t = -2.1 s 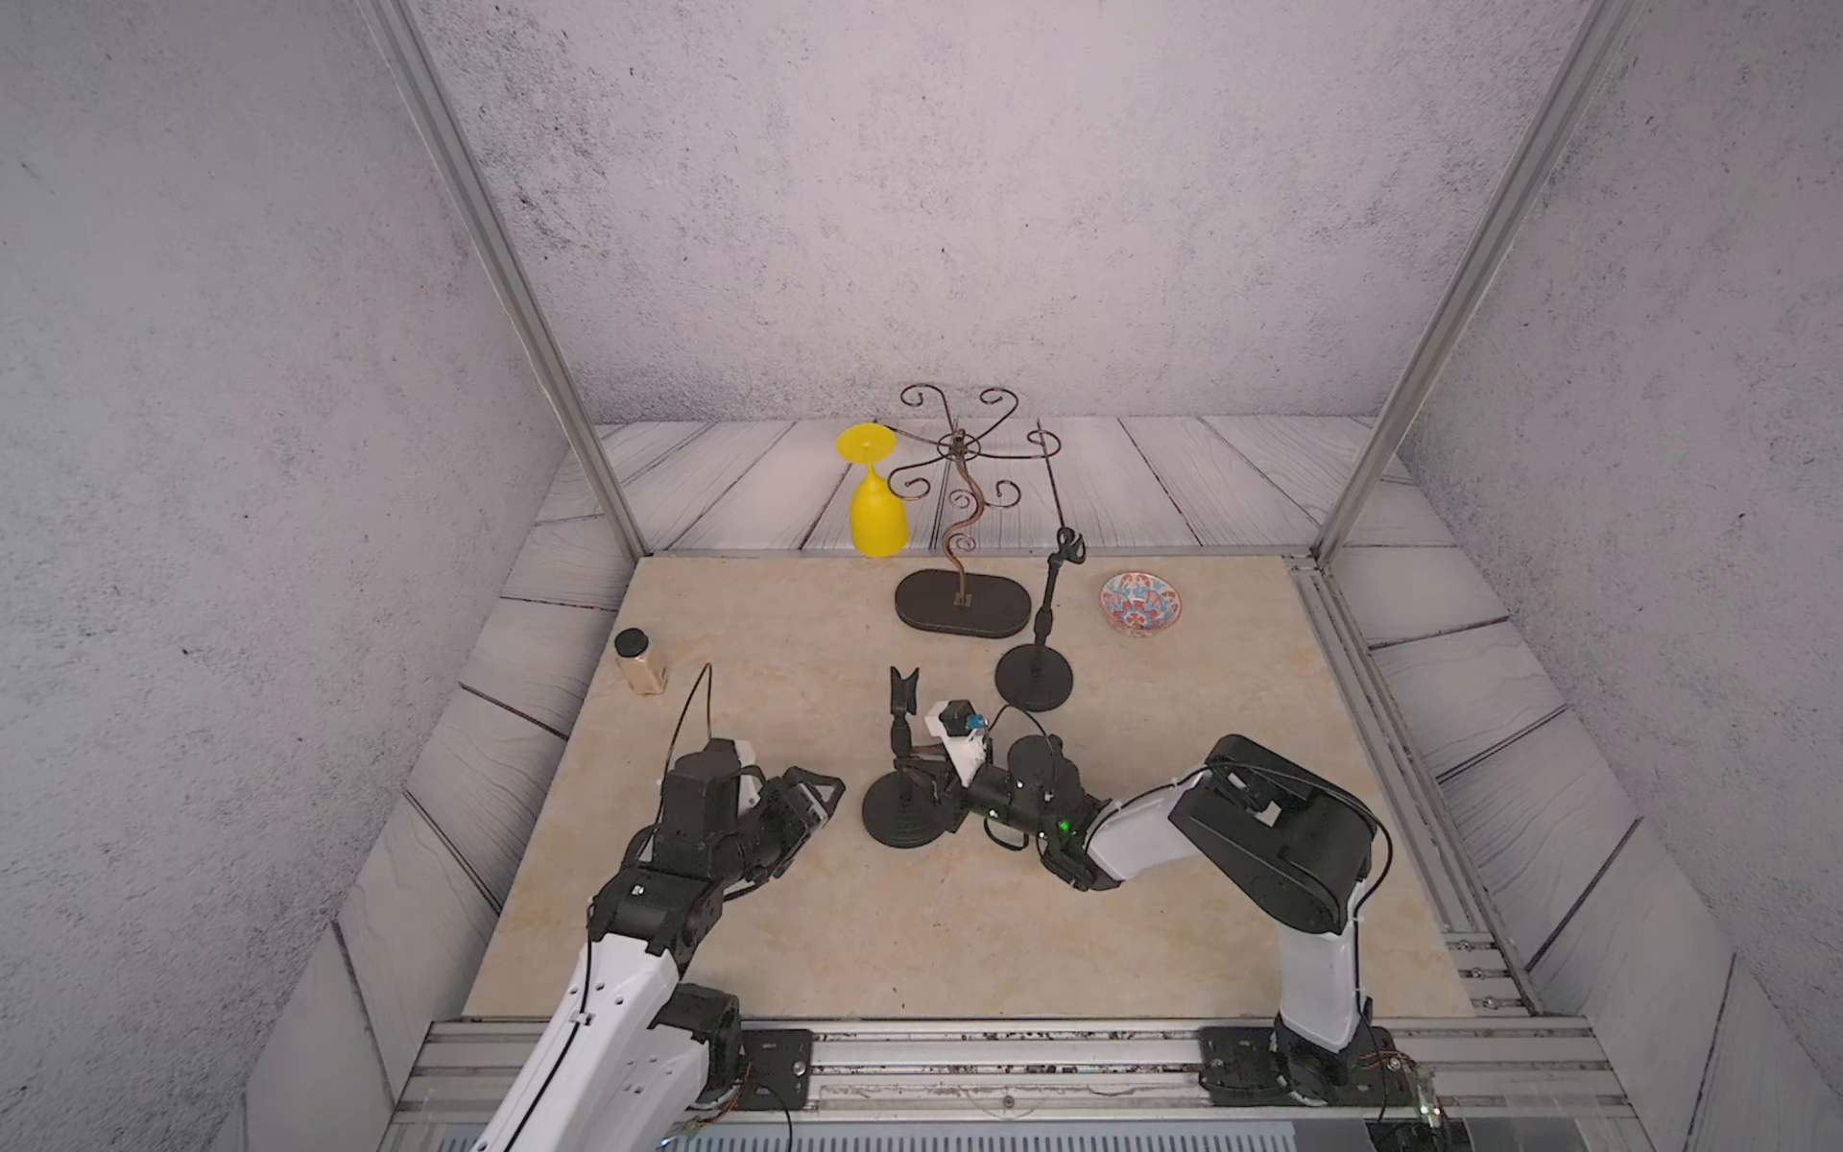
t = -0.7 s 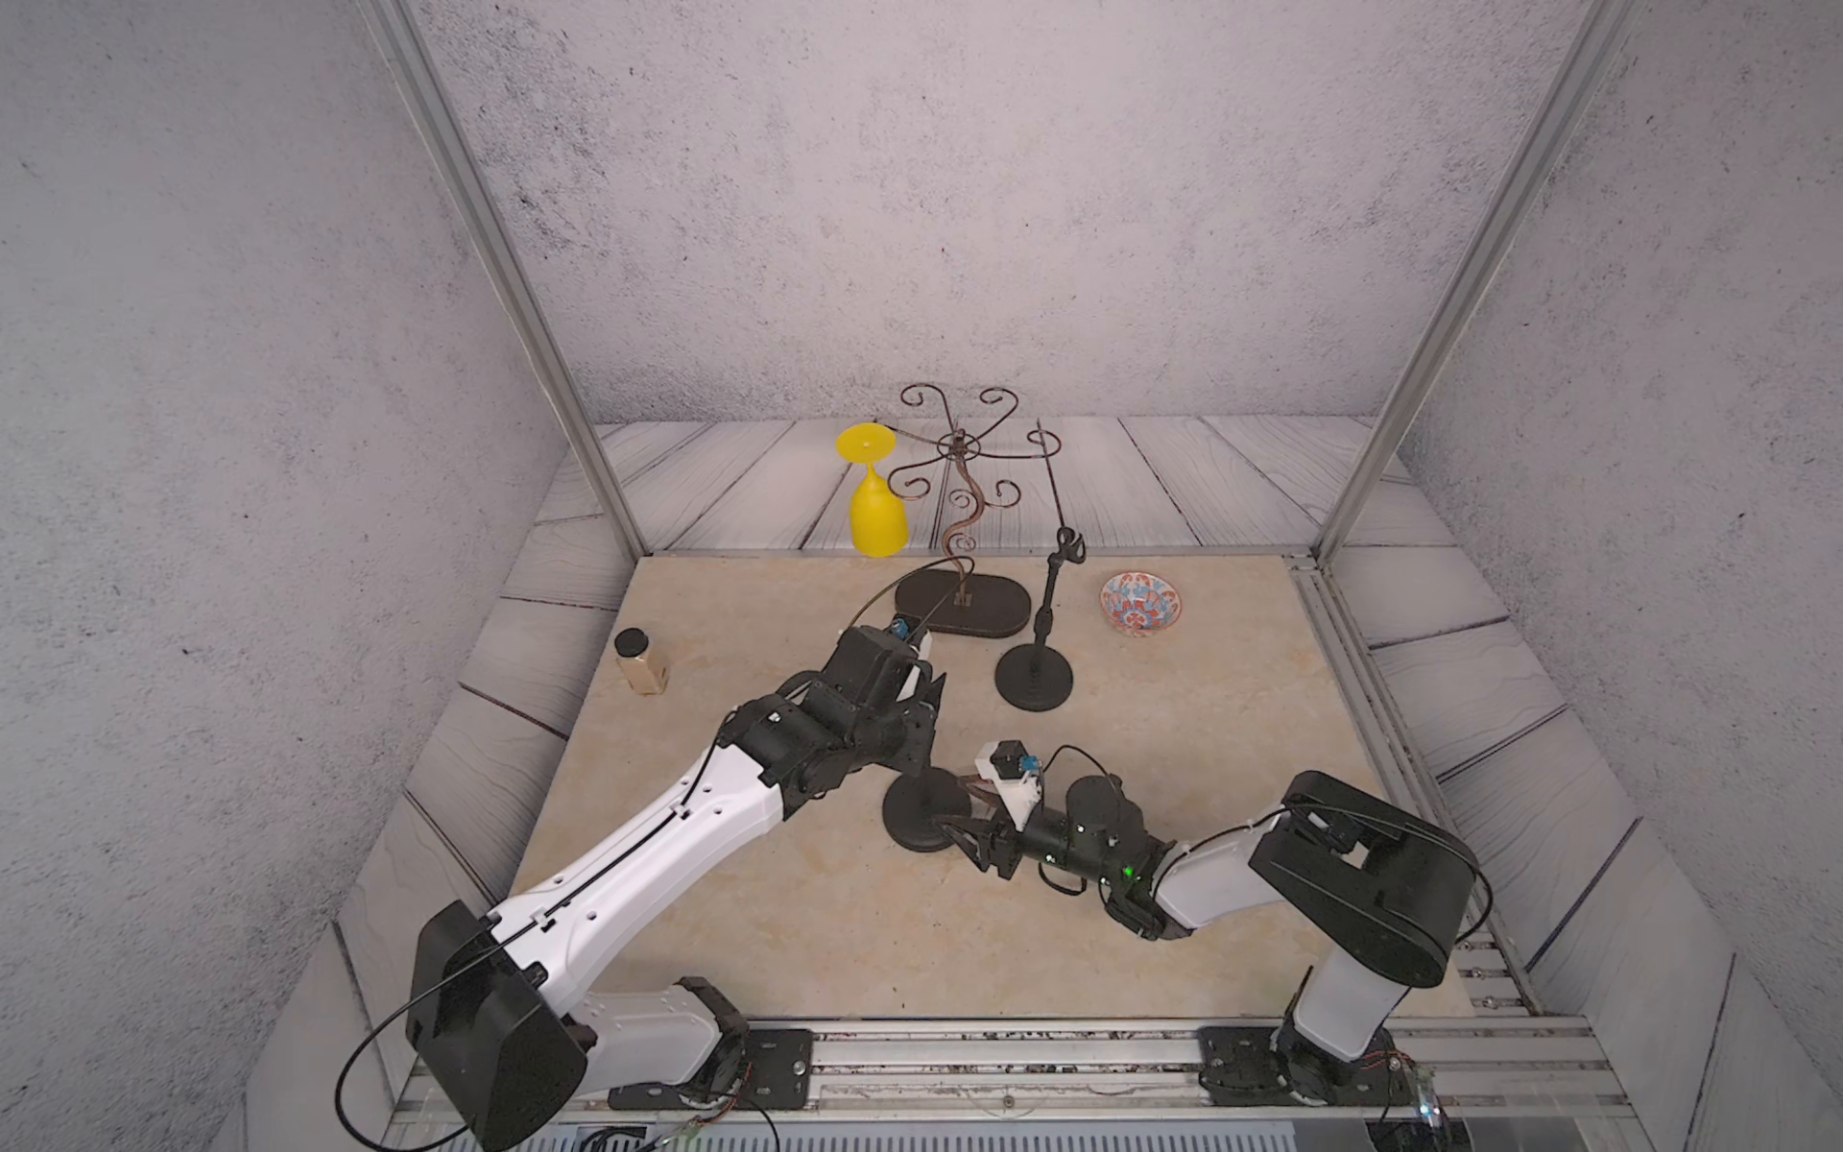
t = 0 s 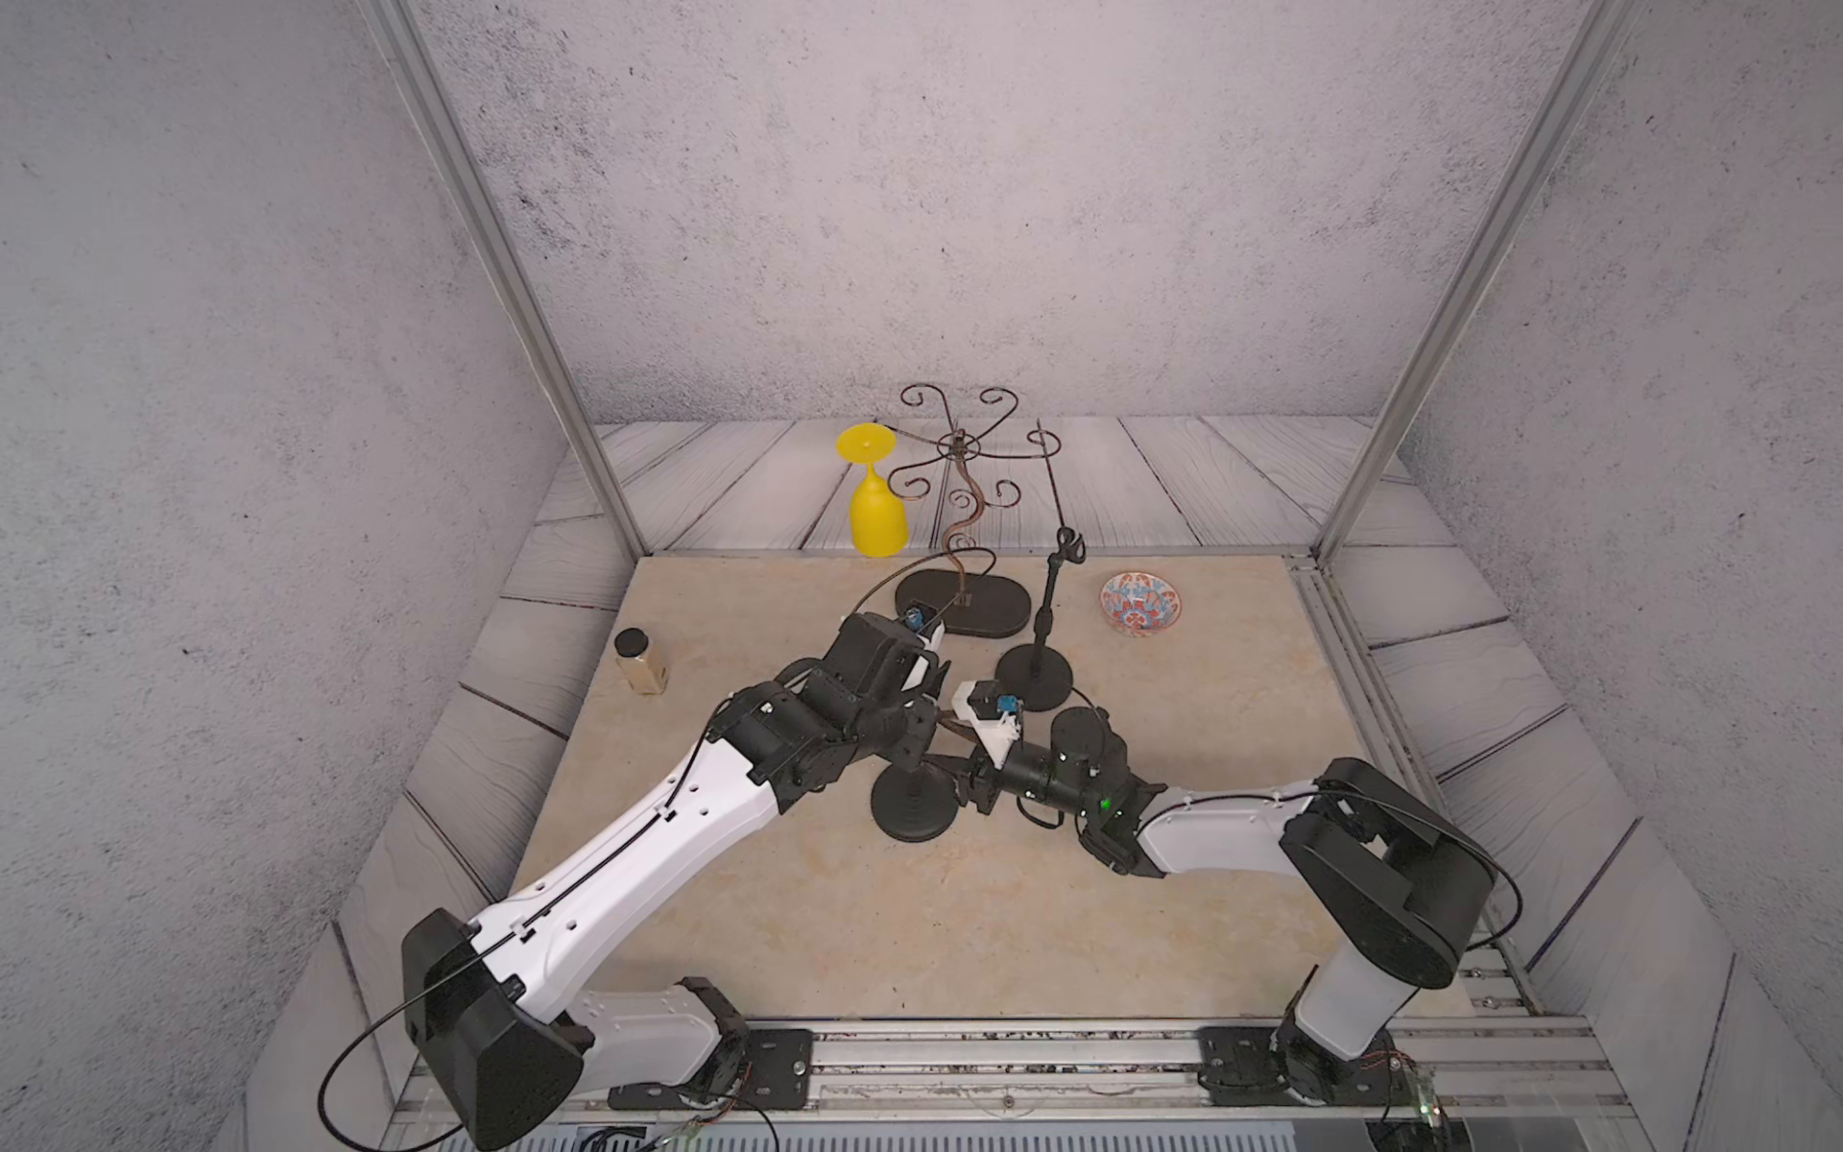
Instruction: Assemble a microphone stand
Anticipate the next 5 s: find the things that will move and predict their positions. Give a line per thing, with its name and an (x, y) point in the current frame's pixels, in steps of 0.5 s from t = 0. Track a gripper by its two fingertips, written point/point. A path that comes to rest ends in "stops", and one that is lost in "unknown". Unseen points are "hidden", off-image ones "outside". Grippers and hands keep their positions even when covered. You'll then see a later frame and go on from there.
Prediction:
black pole with microphone clip: (924, 729) (924, 729) (908, 725) (898, 723) stops
robot's left gripper: (909, 706)/(919, 710) (907, 705)/(917, 709) (901, 699)/(910, 703) (883, 700)/(893, 703) stops
robot's right gripper: (911, 756)/(932, 720) (897, 761)/(909, 737) (899, 748)/(909, 736) (870, 764)/(910, 742) (888, 758)/(902, 721) (880, 747)/(884, 732) (880, 748)/(883, 735) (872, 744)/(887, 736) (870, 792)/(899, 757) (874, 758)/(881, 736) (873, 745)/(887, 735)

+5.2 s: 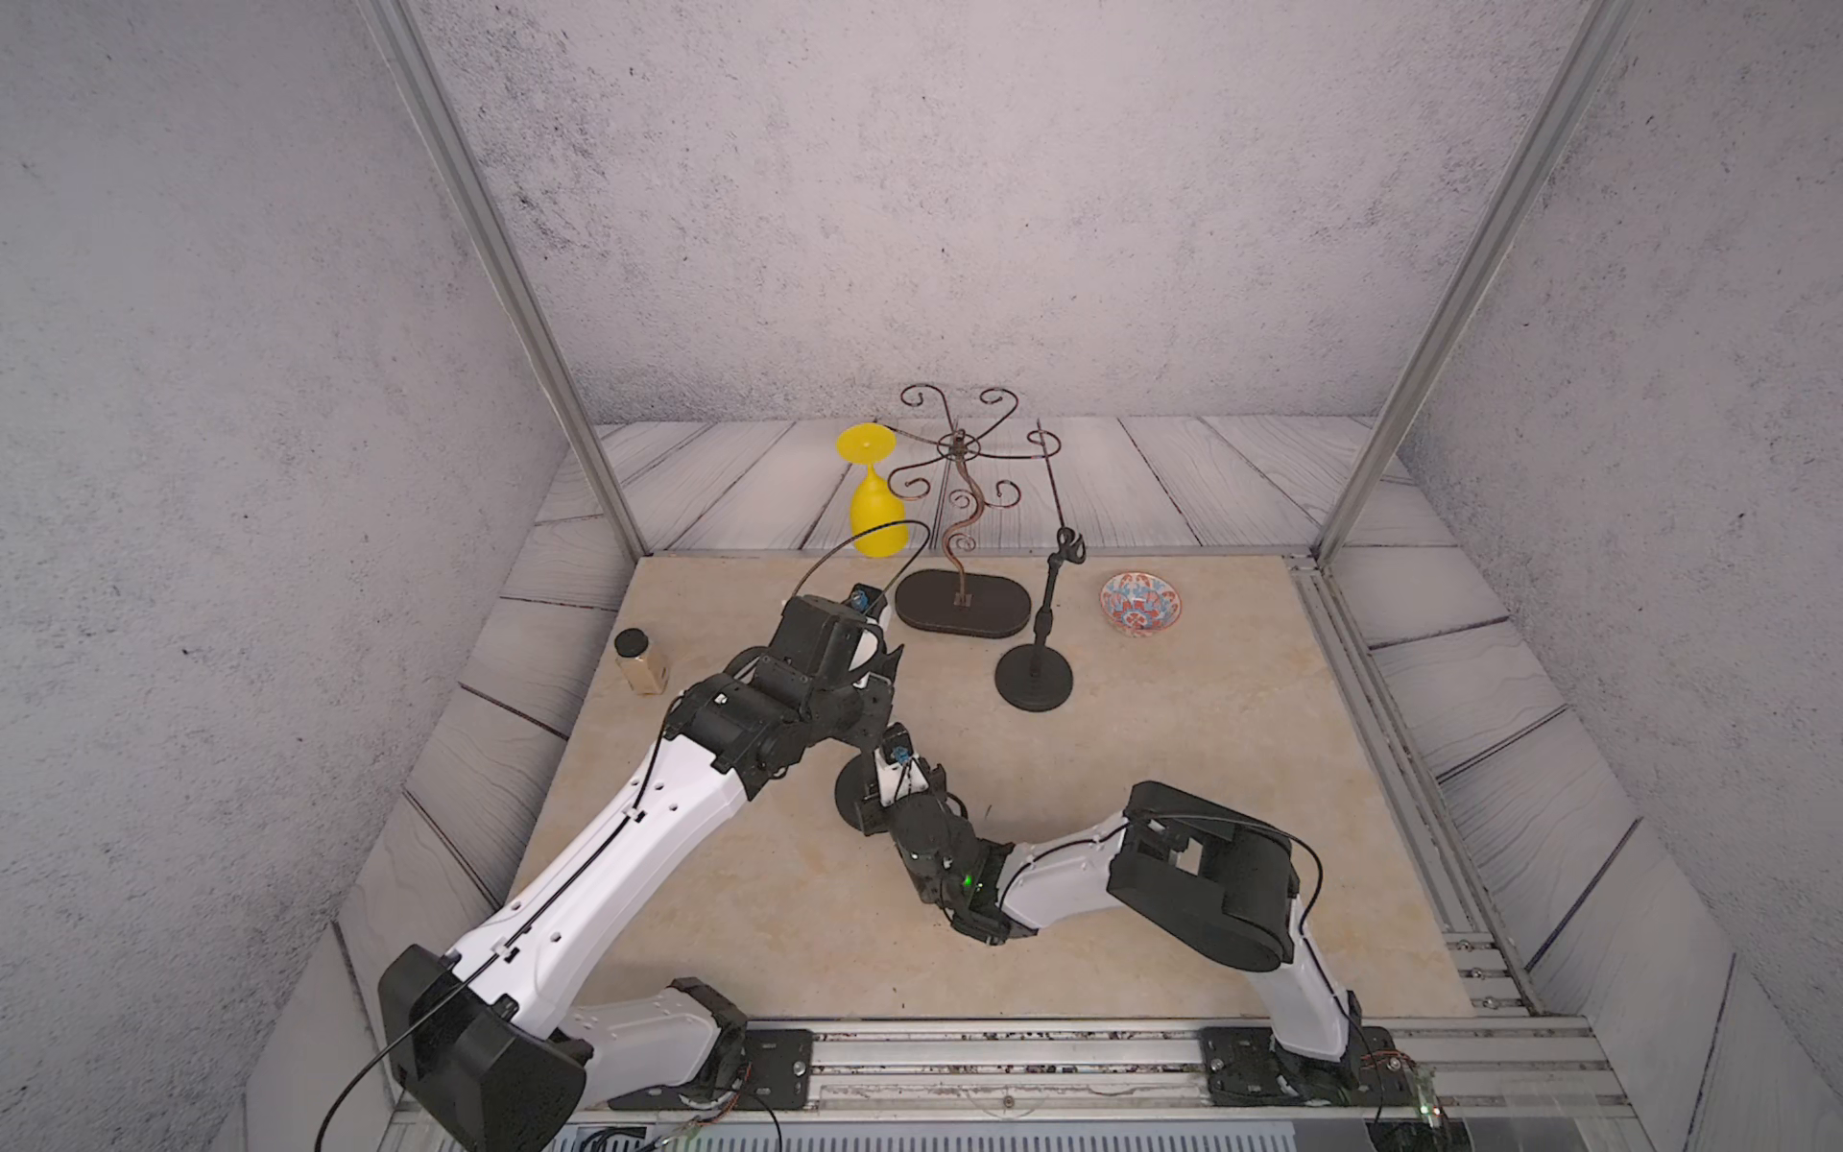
robot's right gripper: (860, 744)/(877, 738) (869, 815)/(895, 780) (869, 752)/(879, 722) (866, 741)/(875, 728) (833, 769)/(877, 743) (873, 763)/(889, 731) (868, 743)/(874, 729) (865, 730)/(882, 724) (872, 784)/(908, 749) (876, 747)/(885, 717) (870, 752)/(875, 729)

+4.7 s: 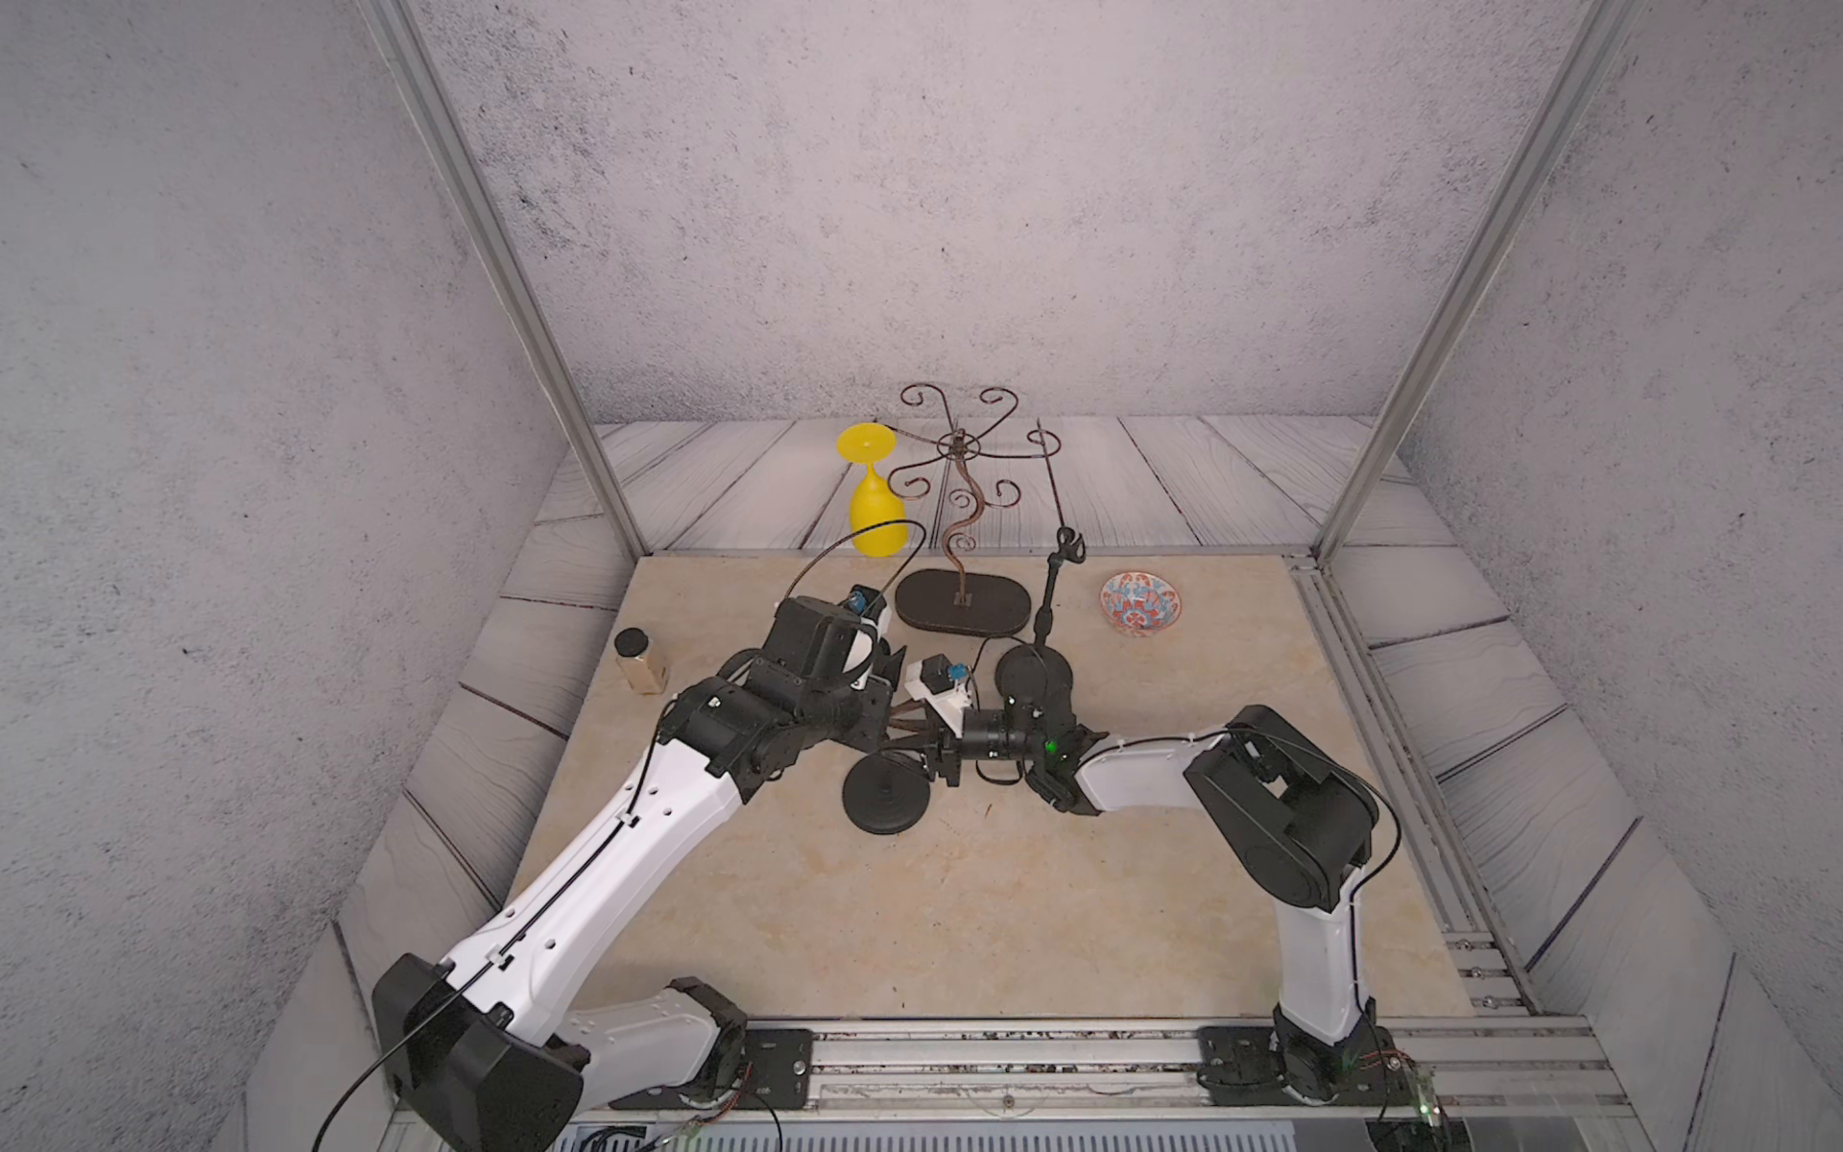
robot's right gripper: (871, 749)/(877, 722) (872, 749)/(875, 734) (862, 741)/(873, 729) (831, 753)/(871, 737) (878, 765)/(893, 737) (868, 741)/(872, 728) (867, 752)/(875, 732) (860, 751)/(868, 731) (865, 733)/(878, 722) (853, 763)/(887, 744) (866, 784)/(897, 752)

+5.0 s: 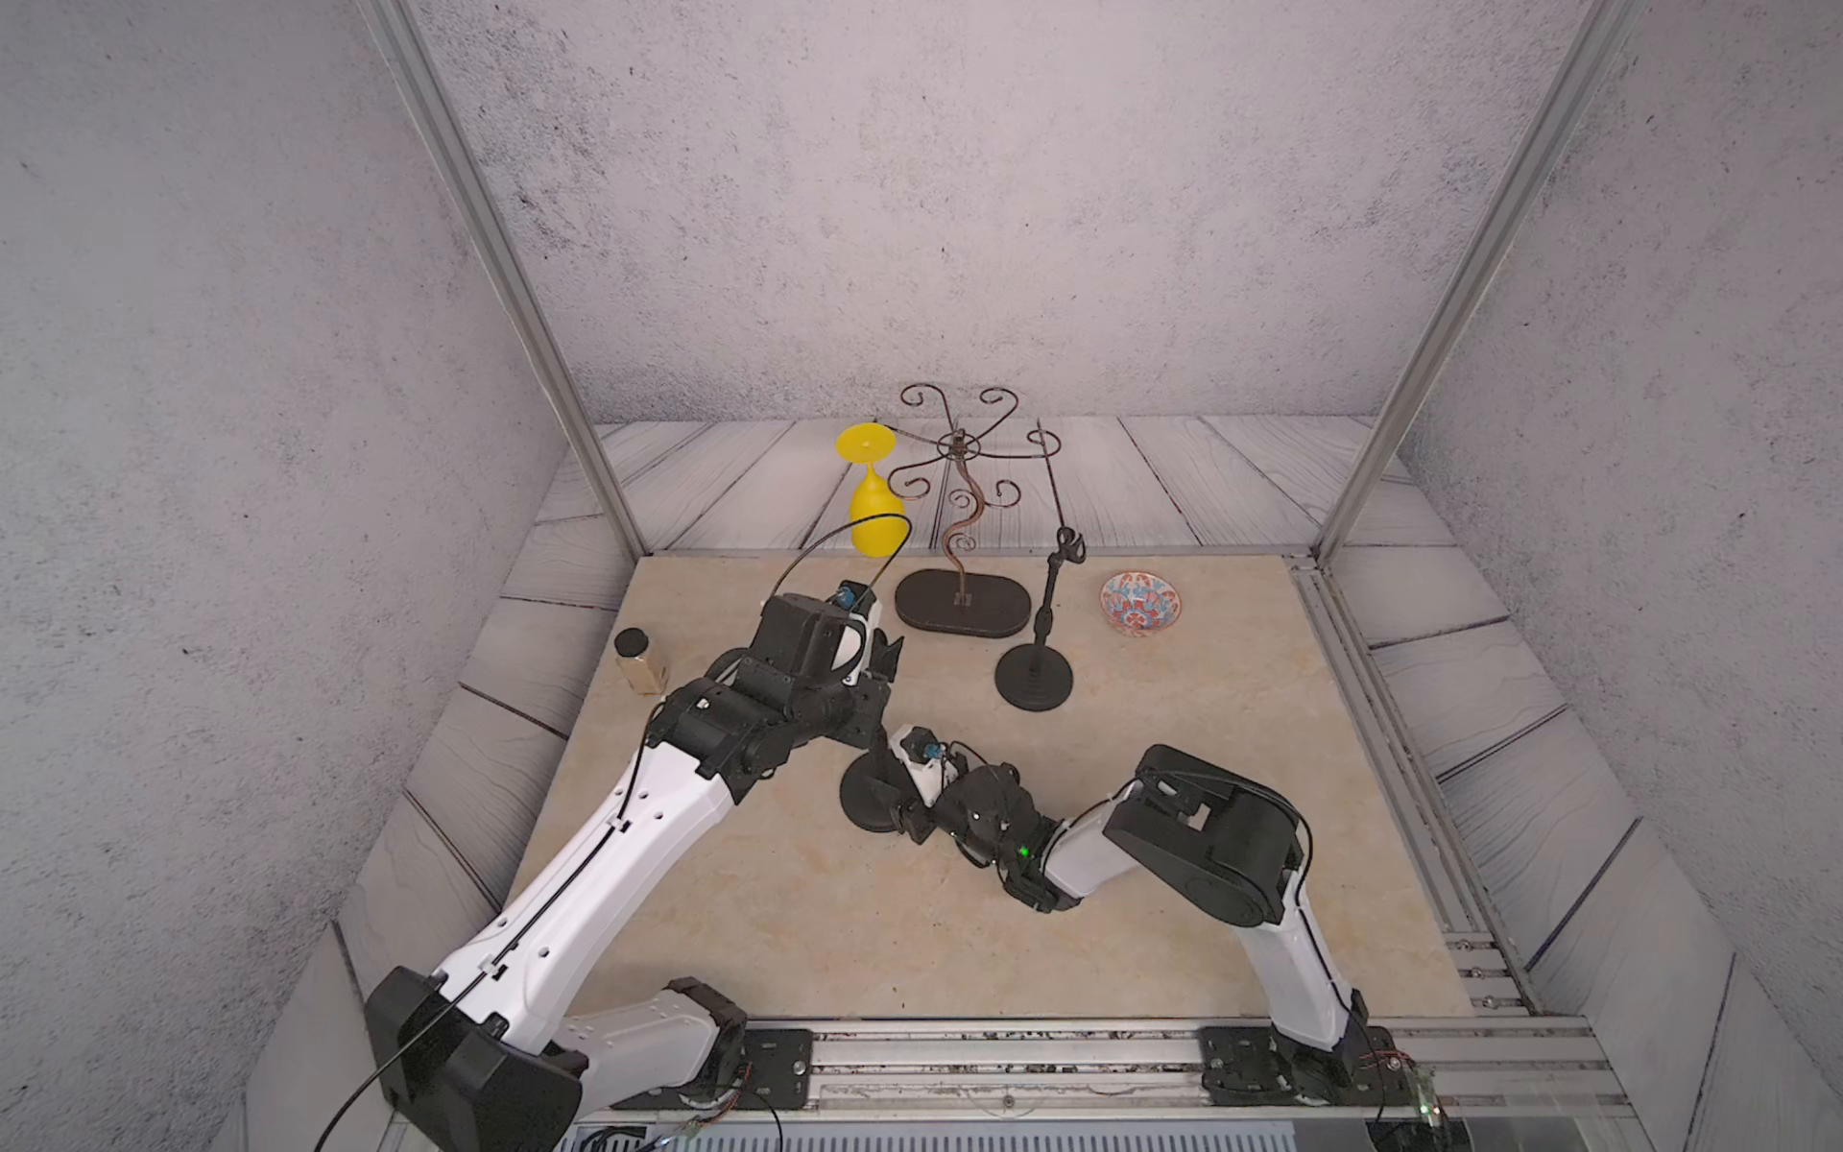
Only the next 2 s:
round black stand base: (881, 792) (904, 737) (925, 691) stops
black pole with microphone clip: (878, 708) (907, 652) (933, 603) stops
robot's left gripper: (855, 687)/(885, 695) (821, 680)/(865, 689) (810, 709)/(855, 716) (780, 710)/(840, 715) (667, 754)/(741, 734)
robot's right gripper: (865, 780)/(894, 748) (869, 711)/(880, 701) (906, 638)/(918, 632) (904, 676)/(948, 655) (1026, 679)/(1093, 657)

